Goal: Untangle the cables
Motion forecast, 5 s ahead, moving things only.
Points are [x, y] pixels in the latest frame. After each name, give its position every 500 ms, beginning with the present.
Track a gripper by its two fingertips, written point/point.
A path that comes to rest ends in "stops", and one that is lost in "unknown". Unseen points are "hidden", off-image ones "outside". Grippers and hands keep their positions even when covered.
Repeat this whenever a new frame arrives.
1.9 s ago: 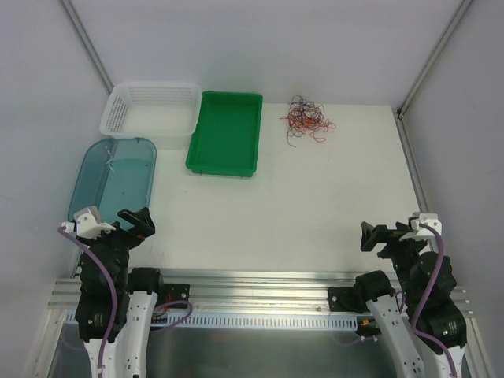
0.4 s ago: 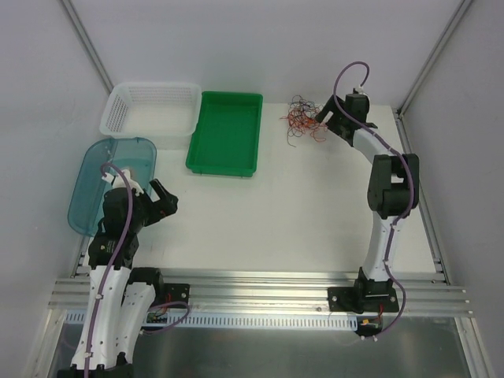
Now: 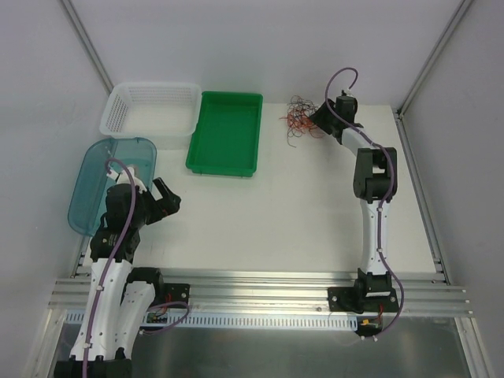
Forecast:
tangle of orange and purple cables: [305, 120] [306, 153] [294, 200] [281, 239] [286, 240] [287, 240] [283, 238] [304, 225] [310, 225] [311, 227] [313, 224]
shorter thin black cable: [303, 117] [303, 150] [289, 198] [274, 233] [280, 233] [282, 233] [274, 228] [258, 203] [236, 204] [230, 205] [216, 198]
longer thin black cable: [304, 116] [304, 150] [291, 199] [278, 236] [285, 236] [287, 235] [281, 234] [300, 217] [303, 220] [302, 222] [303, 217]
robot's left gripper: [154, 208]/[179, 197] [161, 205]/[186, 197] [176, 206]/[198, 201] [203, 224]/[223, 221] [245, 228]/[267, 238] [265, 229]/[274, 235] [271, 216]/[272, 217] [215, 172]/[216, 172] [199, 184]/[200, 184] [197, 188]/[198, 188] [182, 187]/[183, 187]
robot's right gripper: [310, 119]/[318, 124] [317, 145]/[317, 145] [298, 206]/[298, 206] [294, 226]/[300, 225] [302, 221]/[323, 217] [300, 230]/[321, 227] [288, 233]/[297, 233] [325, 217]/[326, 217] [343, 211]/[345, 212] [287, 221]/[305, 215] [288, 220]/[288, 219]

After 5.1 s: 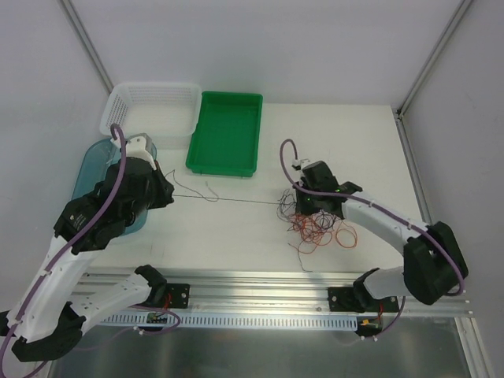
tangle of orange and purple cables: [314, 222] [345, 205] [335, 218] [332, 220] [331, 223] [330, 223] [329, 223] [326, 222] [315, 223] [308, 228] [307, 230]
shorter thin black cable: [211, 195] hidden [202, 208] [212, 155] [232, 126] [227, 134] [231, 139] stops
longer thin black cable: [304, 214] [334, 189] [319, 209] [317, 213] [316, 216] [315, 216] [315, 216] [312, 216] [299, 221] [291, 226] [290, 227]
robot's left gripper: [170, 186]/[171, 186] [145, 190]/[146, 190] [180, 190]/[181, 189] [197, 133]/[198, 133] [215, 90]/[216, 90] [215, 116]/[219, 116] [206, 139]/[234, 138] [232, 216]/[258, 222] [239, 221]/[264, 227] [267, 216]/[285, 224] [273, 219]/[285, 227]
robot's right gripper: [298, 209]/[298, 209] [347, 185]/[347, 185] [327, 217]/[327, 217] [299, 225]/[323, 224] [305, 223]/[330, 219] [309, 224]/[333, 221] [316, 224]/[343, 223] [318, 221]/[341, 225] [307, 228]/[307, 228] [298, 232]/[298, 232] [299, 233]/[299, 233]

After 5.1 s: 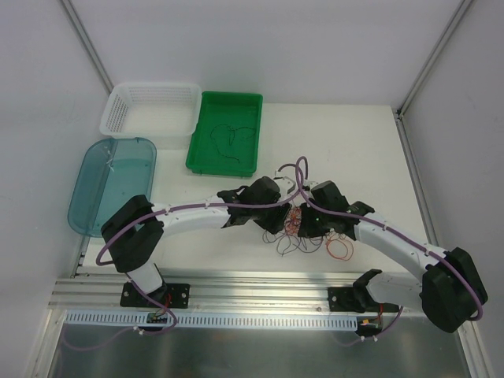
tangle of orange and purple cables: [307, 230] [307, 228] [311, 225] [314, 224] [310, 227] [308, 232] [307, 232] [303, 232] [295, 233] stops
longer thin black cable: [290, 227] [288, 225] [261, 203] [225, 176] [219, 183] [232, 209] [228, 208] [229, 211] [236, 217] [229, 199] [210, 176]
robot's left gripper: [272, 219]/[283, 228] [278, 221]/[278, 222] [225, 180]/[226, 180] [163, 144]/[164, 144] [179, 154]/[180, 154] [198, 196]/[199, 196] [196, 199]/[197, 199] [202, 206]/[203, 206] [211, 215]/[212, 215] [201, 185]/[202, 185] [169, 152]/[170, 152]
robot's right gripper: [299, 234]/[299, 234] [301, 234]/[301, 234] [327, 225]/[327, 225] [335, 225]/[335, 225] [320, 228]/[336, 230] [281, 213]/[297, 203] [261, 218]/[266, 215] [253, 212]/[253, 212] [248, 211]/[248, 211] [273, 223]/[287, 214] [270, 240]/[287, 230]

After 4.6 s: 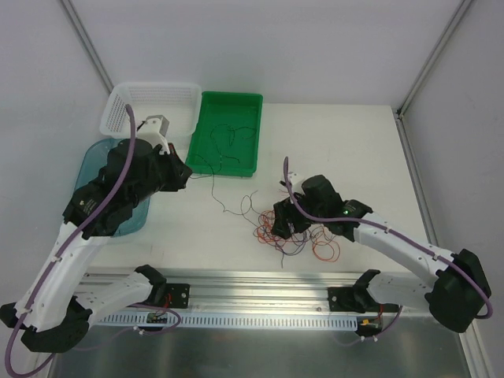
tangle of orange and purple cables: [295, 235] [297, 235] [344, 226] [337, 229] [332, 230] [329, 232] [328, 233] [327, 235] [325, 234] [318, 234] [311, 233]
longer thin black cable: [224, 187] [204, 172] [211, 169] [239, 201] [251, 205] [256, 202] [255, 201] [256, 203] [257, 210] [257, 220] [257, 225]
robot's left gripper: [191, 169]/[192, 169] [153, 145]/[155, 145] [114, 147]/[116, 147] [175, 201]/[179, 201] [219, 211]/[243, 226] [271, 200]/[284, 221] [287, 198]/[293, 220] [295, 215]/[296, 217] [292, 214]/[293, 215] [287, 214]/[287, 215] [286, 213]/[287, 213]
robot's right gripper: [272, 231]/[288, 221] [276, 238]/[293, 229] [338, 221]/[340, 222] [330, 219]/[330, 219] [317, 226]/[317, 226] [319, 217]/[319, 217] [320, 220]/[320, 220] [317, 219]/[317, 219] [331, 217]/[331, 217] [305, 216]/[324, 214] [287, 227]/[302, 218]

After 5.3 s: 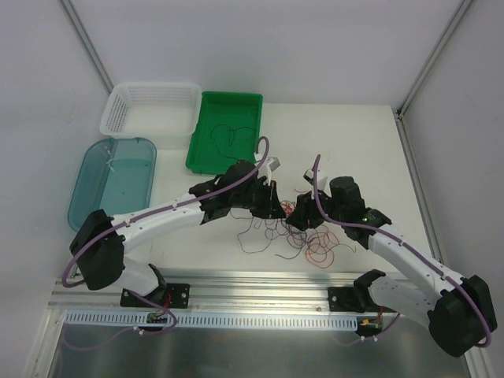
tangle of orange and purple cables: [306, 233] [301, 233] [302, 232] [303, 232] [301, 232] [308, 229] [317, 229] stops
longer thin black cable: [257, 228] [254, 233] [254, 233] [254, 233] [254, 233] [248, 223] [206, 211] [213, 208] [223, 150] [217, 106] [223, 117]
robot's left gripper: [286, 215]/[286, 215] [276, 217]/[284, 220] [271, 218]/[284, 227] [272, 220]/[283, 227] [277, 210]/[282, 212] [258, 211]/[259, 211] [212, 193]/[213, 193] [223, 184]/[224, 184] [219, 90]/[220, 90] [215, 38]/[216, 38] [221, 46]/[222, 46]
robot's right gripper: [286, 220]/[295, 214] [293, 215]/[293, 215] [295, 212]/[295, 212] [294, 214]/[294, 214] [293, 214]/[293, 214] [320, 210]/[320, 210] [334, 214]/[334, 214] [309, 222]/[334, 223] [315, 220]/[342, 219] [313, 221]/[339, 220] [308, 223]/[334, 220]

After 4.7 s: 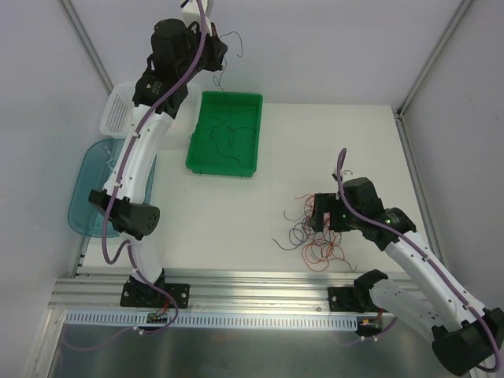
tangle of orange and purple cables: [317, 232] [317, 232] [317, 232] [315, 232] [299, 218] [293, 223] [297, 225] [298, 226] [279, 231] [266, 235] [256, 236]
longer thin black cable: [220, 103] [225, 130] [227, 146] stops
robot's left gripper: [225, 45]/[226, 45] [227, 75]/[228, 75] [213, 127]/[237, 127] [232, 193]/[254, 203] [235, 220]/[257, 229] [243, 217]/[264, 224] [252, 224]/[275, 229] [268, 213]/[288, 216] [253, 224]/[254, 224] [242, 230]/[243, 230] [220, 223]/[221, 223]
robot's right gripper: [310, 223]/[336, 221] [307, 223]/[333, 221] [316, 223]/[343, 221] [325, 226]/[332, 227] [303, 200]/[303, 200] [305, 213]/[315, 211] [333, 211]/[356, 215] [322, 215]/[341, 220] [311, 217]/[329, 220] [311, 218]/[327, 218] [325, 216]/[325, 216]

